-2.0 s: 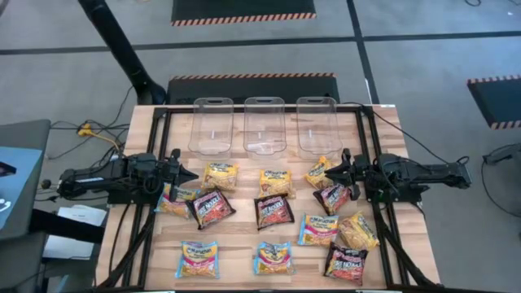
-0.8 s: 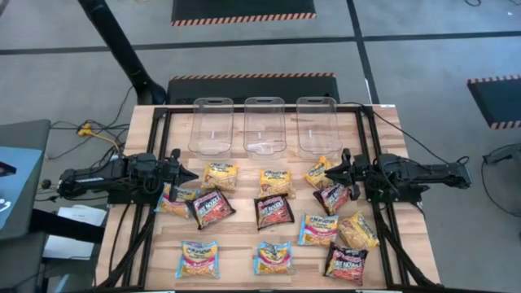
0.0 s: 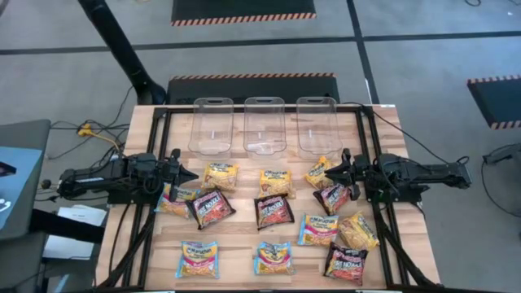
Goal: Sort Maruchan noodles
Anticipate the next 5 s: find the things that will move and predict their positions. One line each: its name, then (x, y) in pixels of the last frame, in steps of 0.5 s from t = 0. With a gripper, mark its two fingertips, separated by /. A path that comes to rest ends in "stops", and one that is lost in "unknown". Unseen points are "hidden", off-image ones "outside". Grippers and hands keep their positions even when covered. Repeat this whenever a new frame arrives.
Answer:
robot's right gripper: (325, 176)/(325, 172) (325, 176)/(325, 172) (325, 176)/(325, 172) (325, 176)/(325, 172) (325, 176)/(325, 172) (325, 176)/(325, 172) (325, 176)/(325, 172) (325, 176)/(325, 172) (325, 176)/(325, 172) (326, 176)/(325, 172) (342, 163)/(341, 158)

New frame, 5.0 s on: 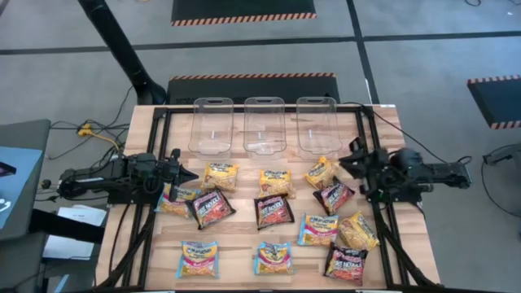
robot's right gripper: (342, 163)/(341, 158) (364, 148)/(364, 142) (344, 134)/(346, 126) (329, 147)/(332, 136) (325, 164)/(327, 153) (324, 180)/(328, 171) (326, 195)/(325, 184) (326, 200)/(325, 189) (326, 197)/(325, 186) stops

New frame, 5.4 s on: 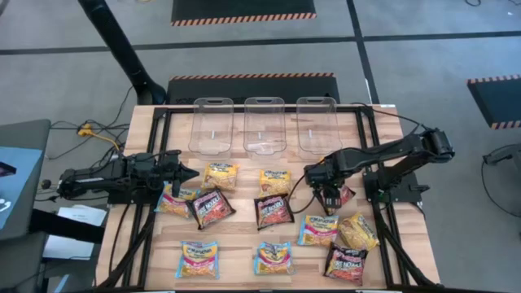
black hot noodle packet: (335, 196) (337, 196) (338, 195) (333, 184) (327, 172) (321, 144) (324, 112) (320, 106) (316, 111) (314, 114) (313, 115)
robot's right gripper: (328, 196)/(327, 185) (330, 198)/(330, 190) (330, 193)/(330, 193) (322, 192)/(322, 192) (308, 173)/(308, 173) (307, 126)/(307, 126) (316, 96)/(316, 96) (318, 97)/(318, 97) (313, 107)/(313, 106) (311, 110)/(312, 109) (310, 111)/(312, 108)

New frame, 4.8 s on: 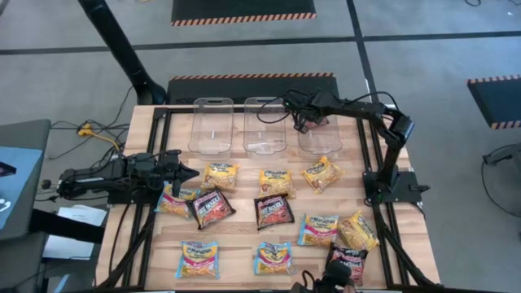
robot's left gripper: (200, 174)/(200, 174) (200, 174)/(200, 174) (200, 174)/(200, 174) (201, 167)/(201, 172) (196, 152)/(196, 160) (192, 151)/(192, 159) (197, 177)/(195, 184) (199, 202)/(197, 209) (207, 219)/(205, 226) (211, 232)/(211, 240) (208, 239)/(208, 247)
robot's right gripper: (310, 111)/(312, 108) (310, 109)/(312, 105) (303, 111)/(305, 106) (299, 117)/(302, 112) (296, 117)/(299, 112) (293, 119)/(296, 114) (292, 121)/(296, 116) (291, 125)/(294, 120) (291, 125)/(294, 120) (297, 129)/(300, 124) (298, 130)/(301, 125)

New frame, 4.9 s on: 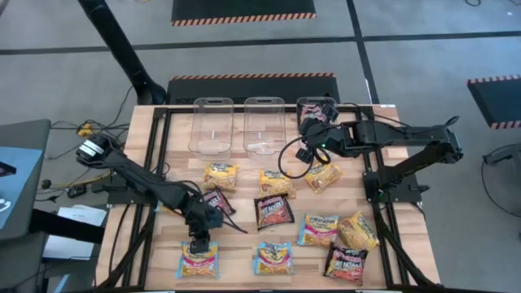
blue-edged Maruchan noodle packet: (198, 260) (198, 260) (198, 260) (198, 260) (198, 260) (198, 260) (198, 260) (203, 253) (214, 238) (224, 227) (227, 225)
robot's left gripper: (208, 238)/(208, 246) (209, 237)/(209, 245) (209, 238)/(209, 247) (210, 238)/(210, 247) (211, 243)/(212, 251) (211, 247)/(211, 251) (211, 250)/(211, 250) (215, 245)/(215, 245) (225, 225)/(225, 225) (233, 211)/(233, 211) (236, 208)/(236, 208)
robot's right gripper: (298, 130)/(301, 125) (297, 132)/(300, 127) (297, 132)/(300, 127) (297, 132)/(300, 127) (297, 133)/(300, 128) (297, 133)/(300, 128) (297, 133)/(300, 128) (297, 133)/(300, 128) (296, 135)/(299, 130) (292, 168)/(293, 163) (279, 184)/(280, 178)

